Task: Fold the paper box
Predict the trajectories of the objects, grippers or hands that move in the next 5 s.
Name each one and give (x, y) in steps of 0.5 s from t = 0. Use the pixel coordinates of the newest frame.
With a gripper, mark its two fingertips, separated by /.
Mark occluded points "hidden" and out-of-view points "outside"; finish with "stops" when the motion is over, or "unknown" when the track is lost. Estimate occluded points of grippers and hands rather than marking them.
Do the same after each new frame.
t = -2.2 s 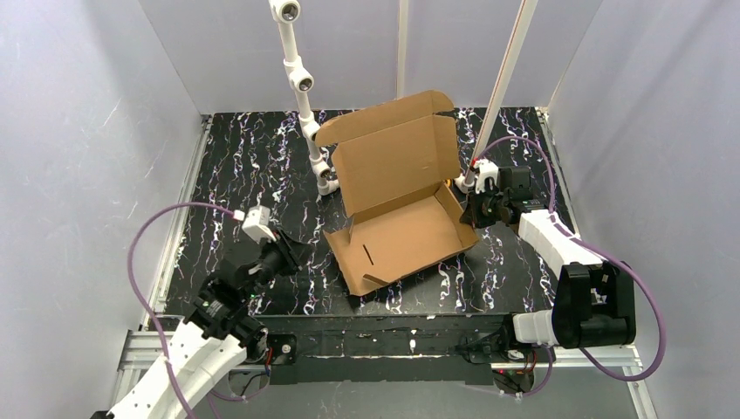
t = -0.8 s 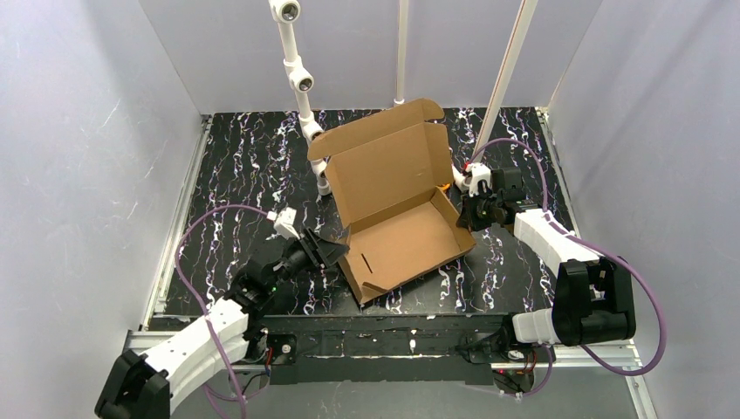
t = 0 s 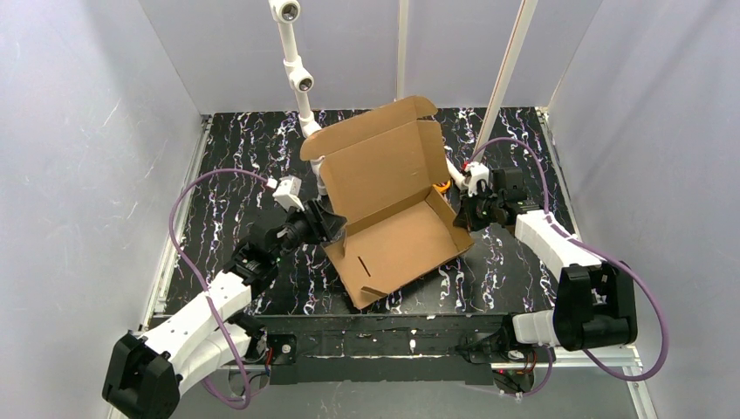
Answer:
robot's left gripper: (332, 218)/(344, 217) (338, 215)/(339, 215) (341, 227)/(345, 231) (298, 243)/(312, 245) (324, 277)/(328, 275) (343, 266)/(347, 264) (355, 262)/(359, 261) (354, 265)/(361, 262) (361, 270)/(371, 264) (361, 269)/(376, 259) (366, 270)/(381, 262)

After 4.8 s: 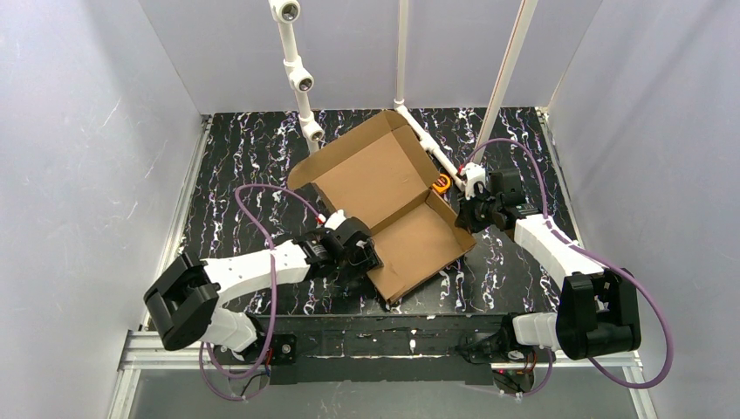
brown cardboard box: (384, 205) (382, 206) (381, 207) (379, 207) (375, 214) (371, 220) (368, 237) (370, 234) (373, 233) stops
robot's left gripper: (365, 272)/(380, 263) (365, 276)/(383, 268) (368, 277)/(370, 276) (359, 277)/(363, 276) (334, 278)/(364, 273) (336, 279)/(364, 274) (328, 275)/(354, 269) (326, 275)/(352, 268) (326, 276)/(352, 269) (325, 272)/(350, 266) (320, 252)/(344, 243)
robot's right gripper: (456, 222)/(456, 222) (456, 223)/(456, 223) (455, 224)/(455, 224) (444, 229)/(449, 226) (438, 231)/(445, 225) (430, 241)/(438, 232) (434, 233)/(434, 233) (435, 244)/(443, 233) (443, 237)/(443, 237) (442, 239)/(454, 226) (450, 229)/(463, 214)

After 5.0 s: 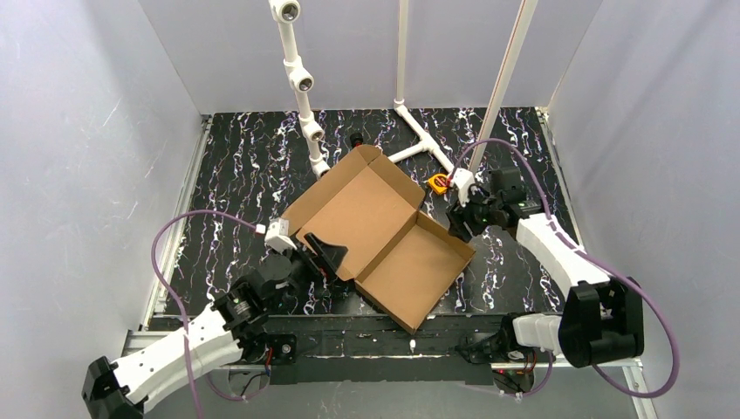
brown cardboard box: (377, 235) (381, 227) (368, 211) (355, 191) (302, 159) (285, 165) (282, 210) (290, 232) (304, 243) (320, 239) (324, 230)
yellow stick: hidden hidden hidden hidden (372, 186) (372, 186) (372, 188) (372, 193) (378, 209) (368, 260) (369, 270)
robot's left gripper: (321, 254)/(345, 247) (334, 245)/(335, 245) (323, 227)/(324, 228) (301, 201)/(302, 202) (238, 178)/(240, 179) (236, 186)/(238, 186) (240, 226)/(241, 226) (235, 247)/(236, 247) (253, 256)/(254, 256) (271, 246)/(272, 246) (268, 228)/(270, 228)
robot's right gripper: (449, 232)/(461, 217) (451, 229)/(463, 214) (454, 232)/(463, 214) (455, 232)/(464, 215) (456, 226)/(466, 210) (420, 234)/(426, 210) (375, 202)/(381, 183) (377, 194)/(378, 192) (400, 190)/(400, 190) (375, 266)/(374, 265) (386, 232)/(382, 204)

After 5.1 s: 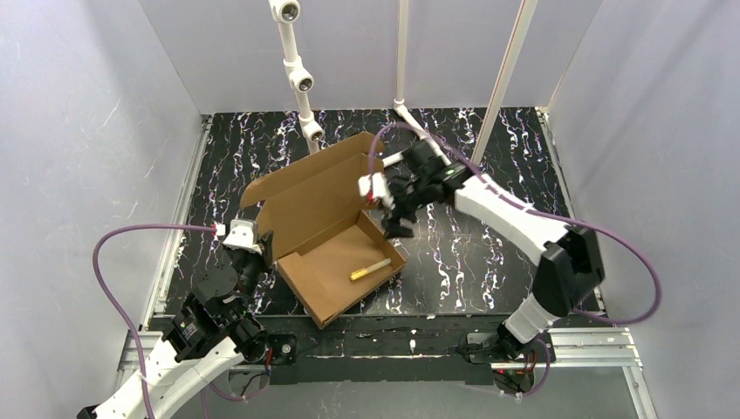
brown cardboard box: (324, 227) (308, 227) (305, 228) (306, 228) (312, 226) (324, 225) (359, 227) (366, 229) stops
yellow stick: (370, 270) (361, 272) (358, 272) (359, 272) (364, 271) (376, 269) (405, 278) (408, 285) stops
red and black knob-shaped object: hidden (358, 145) (358, 145) (359, 145) (370, 147) (401, 153) (407, 216) (406, 249) (407, 254) (408, 258) (408, 260)
robot's left gripper: (270, 228)/(271, 228) (254, 233)/(255, 233) (251, 235)/(252, 235) (252, 235)/(253, 235) (255, 235)/(256, 235) (277, 234)/(278, 234) (308, 224)/(309, 224) (315, 219)/(317, 219) (291, 224)/(324, 228) (287, 270)/(316, 267) (285, 294)/(315, 285)
robot's right gripper: (383, 238)/(379, 210) (380, 158)/(397, 142) (348, 149)/(369, 143) (358, 155)/(367, 152) (370, 156)/(380, 151) (417, 175)/(427, 168) (410, 240)/(411, 228) (408, 256)/(409, 227) (429, 231)/(439, 204) (423, 216)/(440, 196) (417, 199)/(436, 183)

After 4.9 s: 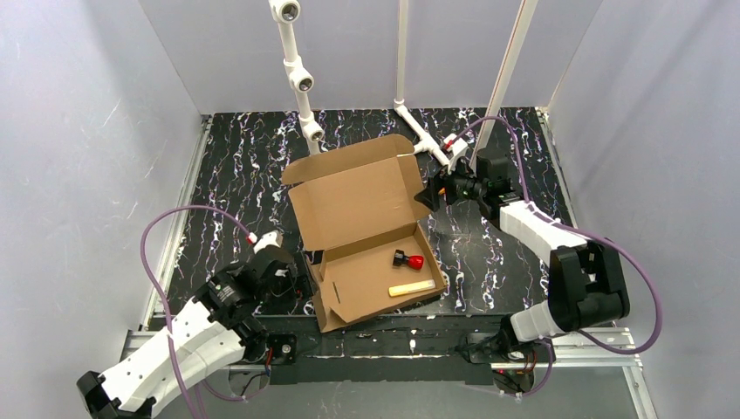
brown cardboard box: (365, 230) (366, 230) (367, 228) (370, 222) (372, 219) (373, 216) (369, 219) (367, 226) (367, 226) (367, 226) (371, 220)
robot's left gripper: (288, 296)/(317, 287) (305, 307)/(331, 295) (321, 298)/(324, 296) (324, 286)/(325, 285) (342, 275)/(343, 275) (349, 271)/(352, 271) (341, 274)/(353, 272) (318, 266)/(336, 263) (294, 301)/(315, 292) (317, 296)/(318, 296) (331, 275)/(332, 275)
robot's right gripper: (415, 195)/(432, 181) (418, 185)/(421, 183) (419, 183)/(419, 183) (422, 180)/(422, 180) stops

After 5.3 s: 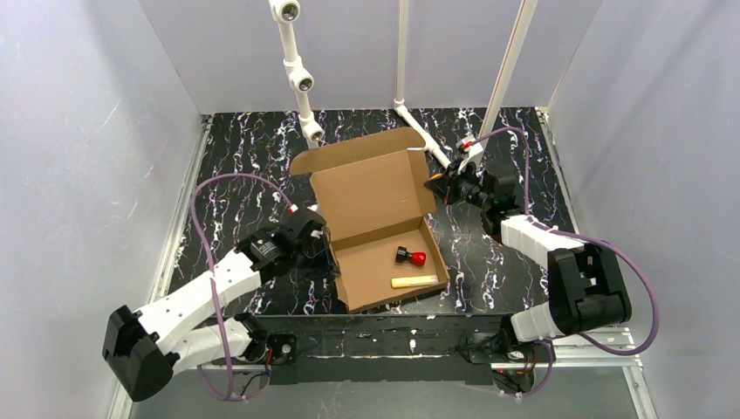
robot's left gripper: (338, 272)/(339, 272) (345, 269)/(352, 267) (339, 274)/(353, 271) (337, 271)/(356, 267) (340, 268)/(355, 265) (343, 265)/(357, 261) (344, 264)/(348, 263) (338, 273)/(344, 271) (336, 273)/(343, 270) (344, 269)/(351, 266) (347, 268)/(353, 265)

